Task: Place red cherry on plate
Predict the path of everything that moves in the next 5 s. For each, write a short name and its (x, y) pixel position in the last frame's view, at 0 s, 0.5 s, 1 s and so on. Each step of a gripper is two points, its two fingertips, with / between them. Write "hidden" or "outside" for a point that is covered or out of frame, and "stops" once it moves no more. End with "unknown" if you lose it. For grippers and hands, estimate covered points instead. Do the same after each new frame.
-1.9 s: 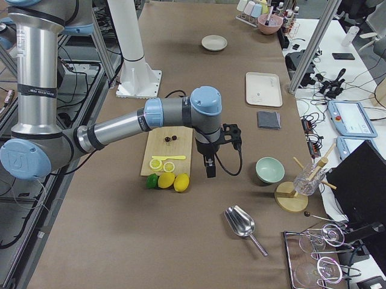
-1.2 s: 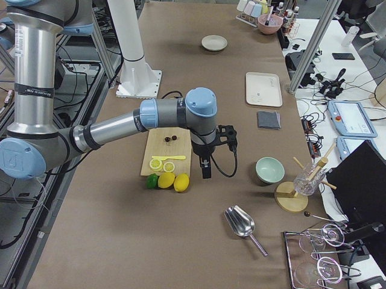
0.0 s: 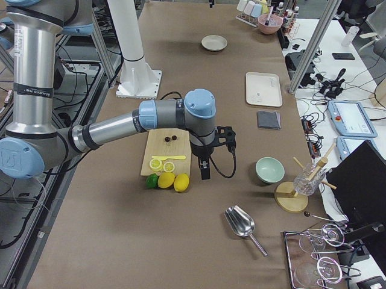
round cream plate: (214, 43) (214, 43) (214, 43) (214, 43) (213, 43) (213, 42) (214, 42) (212, 50) (207, 63) (202, 77) (201, 81)
robot's left gripper: (210, 8)/(208, 11) (212, 26)/(212, 29) (211, 33)/(211, 35) (210, 38)/(210, 40) (210, 41)/(210, 42) (208, 40)/(208, 40) (211, 38)/(211, 38) (215, 40)/(215, 41) (205, 59)/(205, 59) (197, 71)/(198, 71) (200, 79)/(200, 79)

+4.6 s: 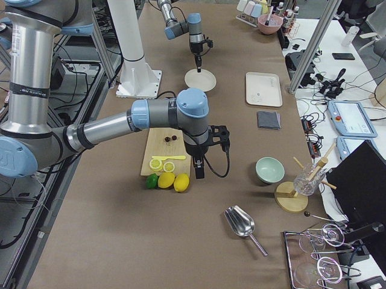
robot's left gripper: (198, 74)/(198, 74) (200, 79)/(200, 79) (202, 79)/(202, 79) (205, 77)/(205, 78) (209, 70)/(209, 72) (217, 43)/(218, 44) (215, 17)/(215, 17) (213, 6)/(212, 7) outside/(214, 1) outside outside
robot's right gripper: (198, 157)/(200, 177) (195, 157)/(197, 177) (194, 157)/(197, 177) (195, 156)/(198, 176) (196, 154)/(198, 174) (196, 151)/(199, 171) (196, 150)/(198, 170) (196, 150)/(198, 170) (195, 150)/(198, 170) (193, 152)/(195, 172) (193, 146)/(195, 165)

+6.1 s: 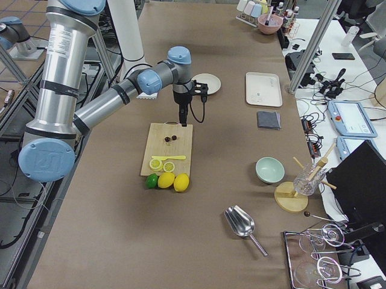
pair of dark red cherries: (171, 138) (171, 138) (171, 138) (171, 138) (171, 139) (171, 140) (174, 134) (177, 126) (181, 118) (195, 97) (207, 77)
robot's right gripper: (186, 112)/(185, 126) (182, 120)/(181, 133) (179, 133)/(178, 145) (173, 135)/(172, 148) (171, 137)/(169, 148) (170, 141)/(169, 145) (170, 139)/(169, 142) (173, 132)/(172, 135) (182, 113)/(181, 115) (196, 89)/(195, 90) (208, 73)/(208, 75)

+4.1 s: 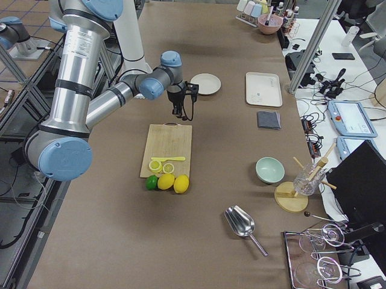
pair of dark red cherries: (182, 117) (196, 95) (207, 77) (207, 74) (207, 71) (207, 76) (205, 79) (204, 82) stops
robot's right gripper: (183, 110)/(183, 112) (197, 87)/(197, 89) (209, 72)/(209, 73) (207, 61)/(207, 63) (208, 69)/(208, 70) (207, 75)/(207, 76) (206, 80)/(206, 82) (204, 82)/(204, 83) (202, 75)/(203, 82) (210, 79)/(212, 88) (227, 100)/(232, 111)

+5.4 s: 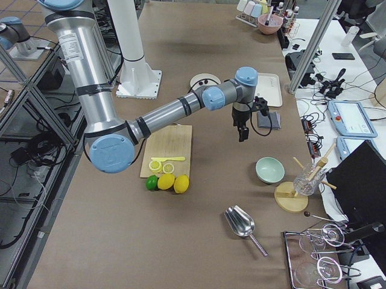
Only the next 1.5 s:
robot's right gripper: (235, 126)/(241, 141) (236, 161)/(242, 179) (238, 151)/(247, 170) (241, 147)/(250, 166)

